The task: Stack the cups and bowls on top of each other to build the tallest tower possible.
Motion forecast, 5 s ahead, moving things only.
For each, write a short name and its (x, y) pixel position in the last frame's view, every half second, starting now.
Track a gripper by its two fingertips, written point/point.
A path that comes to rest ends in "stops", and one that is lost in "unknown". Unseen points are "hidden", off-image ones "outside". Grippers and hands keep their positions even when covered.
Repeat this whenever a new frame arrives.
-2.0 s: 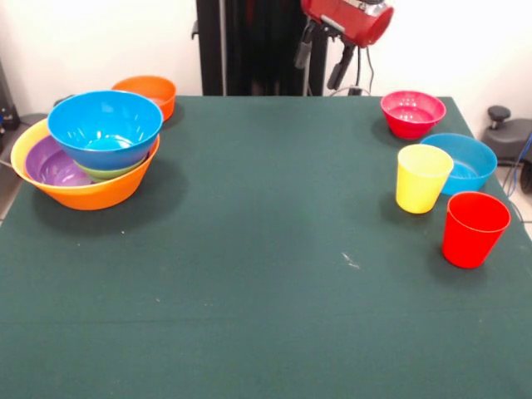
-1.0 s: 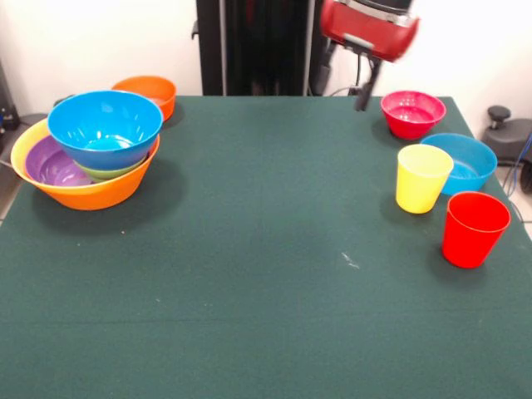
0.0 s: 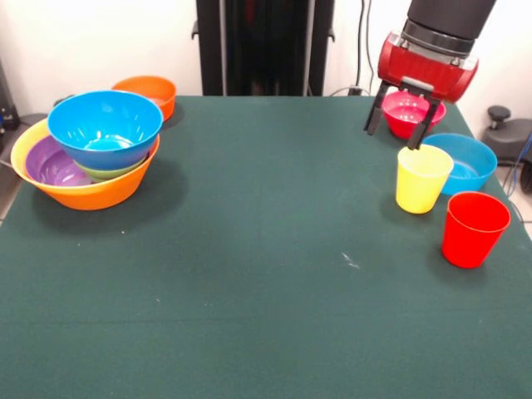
gripper: (411, 148)/(379, 136) (401, 151)/(370, 138) (403, 151)/(370, 138) (404, 155)/(371, 142) (419, 164)/(386, 152) (431, 170)/(400, 158) (416, 173)/(386, 161) (406, 174)/(376, 162) (411, 174)/(381, 161) (439, 163)/(407, 152) (456, 150)/(424, 138)

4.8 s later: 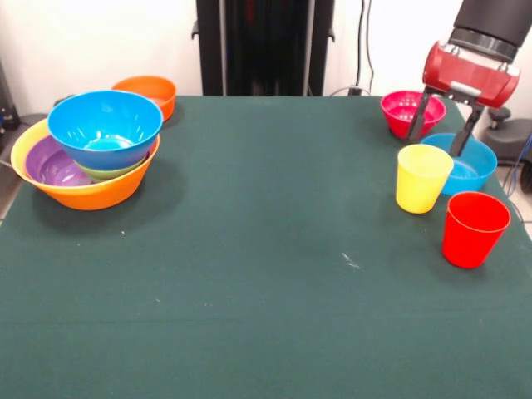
gripper: (452, 155)/(420, 143) (449, 148)/(417, 137) (430, 148)/(399, 138) (413, 147)/(382, 138) (408, 147)/(378, 137) (408, 150)/(379, 140) (418, 154)/(388, 144) (418, 164)/(387, 153) (412, 177)/(383, 167) (405, 183)/(376, 172) (417, 174)/(387, 163)

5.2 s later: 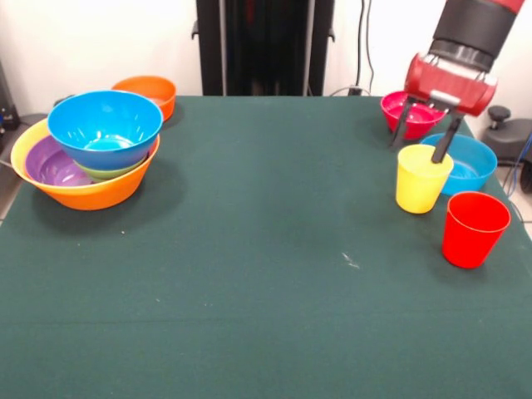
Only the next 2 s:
gripper: (433, 162)/(402, 151) (458, 133)/(424, 123) (459, 129)/(426, 119) (451, 137)/(418, 127) (415, 151)/(385, 142)

